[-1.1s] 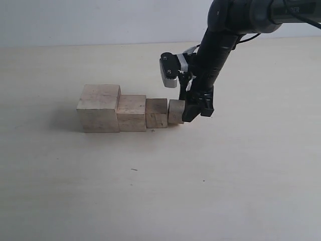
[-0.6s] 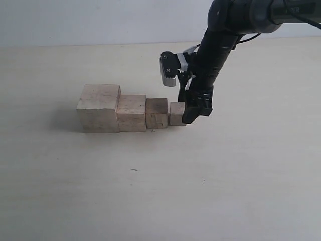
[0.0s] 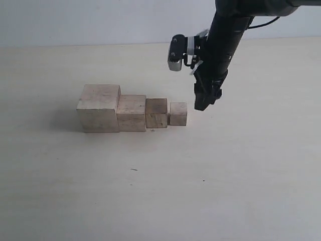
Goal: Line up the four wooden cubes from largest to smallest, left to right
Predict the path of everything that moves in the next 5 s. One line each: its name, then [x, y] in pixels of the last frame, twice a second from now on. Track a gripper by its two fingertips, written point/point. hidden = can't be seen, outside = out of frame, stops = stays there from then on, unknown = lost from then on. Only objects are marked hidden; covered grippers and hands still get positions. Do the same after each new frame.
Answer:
robot's right gripper: [197, 106]/[199, 87] [188, 115]/[192, 97] [187, 115]/[191, 97] [190, 106]/[196, 88] [209, 101]/[209, 100] [190, 66]/[190, 66] outside outside outside outside outside

